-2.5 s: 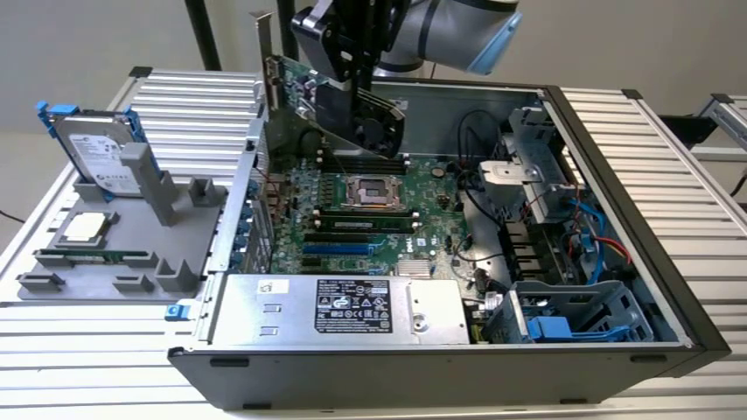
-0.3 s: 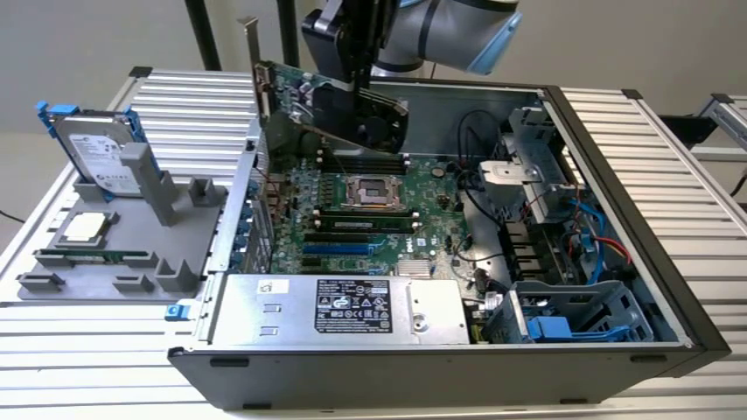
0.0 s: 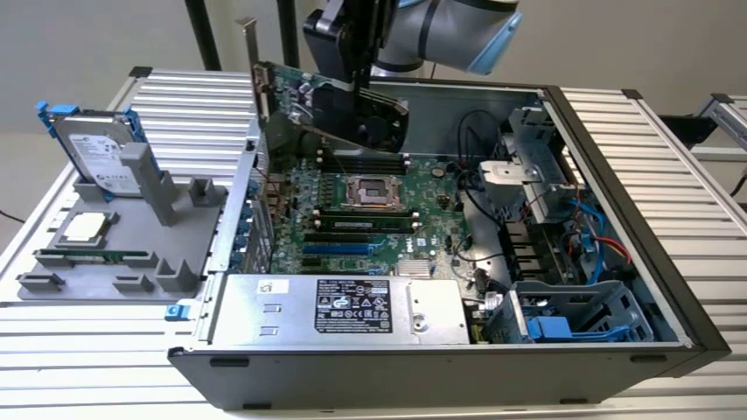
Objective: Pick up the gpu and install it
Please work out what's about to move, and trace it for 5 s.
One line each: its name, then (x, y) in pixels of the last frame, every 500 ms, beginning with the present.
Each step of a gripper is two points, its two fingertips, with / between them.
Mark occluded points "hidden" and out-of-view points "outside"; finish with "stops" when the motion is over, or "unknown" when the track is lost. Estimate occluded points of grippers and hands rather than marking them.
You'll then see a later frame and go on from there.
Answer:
green graphics card with black fan: (331, 103) (331, 103) (330, 103) (330, 104) (330, 104) (330, 104) (332, 104) (336, 104) (340, 106) (344, 108) (347, 109)
gripper: (351, 104)/(351, 104) (351, 104)/(351, 104) (351, 103)/(351, 103) (351, 103)/(351, 103) (351, 103)/(351, 103) (351, 103)/(351, 103) (353, 103)/(353, 103) (358, 103)/(358, 103) (363, 104)/(363, 104) (367, 104)/(367, 104) (371, 104)/(371, 104)

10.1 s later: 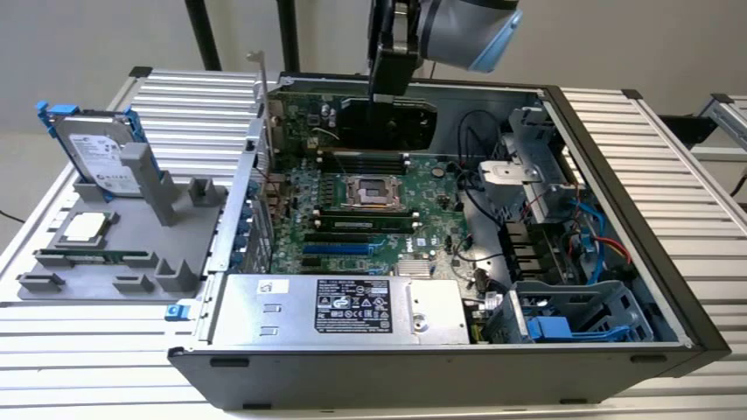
green graphics card with black fan: (351, 123) (353, 124) (353, 124) (354, 126) (355, 127) (355, 128) (355, 129) (356, 131) stops
gripper: (378, 114)/(378, 114) (379, 116)/(379, 116) (380, 118)/(380, 118) (381, 120)/(381, 120) (381, 121)/(381, 121) (381, 121)/(381, 121) (381, 123)/(381, 123) (381, 124)/(381, 124) stops

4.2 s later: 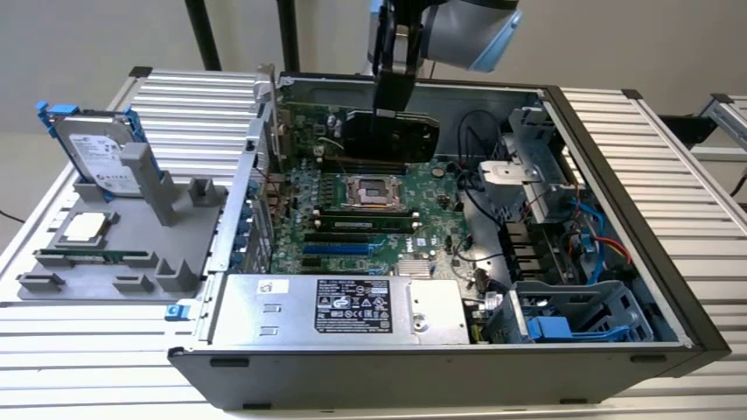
green graphics card with black fan: (357, 134) (358, 136) (358, 137) (358, 139) (358, 141) (359, 142) (360, 145) (360, 146) stops
gripper: (382, 127)/(382, 127) (382, 129)/(382, 129) (383, 131)/(383, 131) (384, 132)/(384, 132) (385, 134)/(385, 134) (385, 136)/(385, 136) (385, 138)/(385, 138) (386, 140)/(386, 140) stops

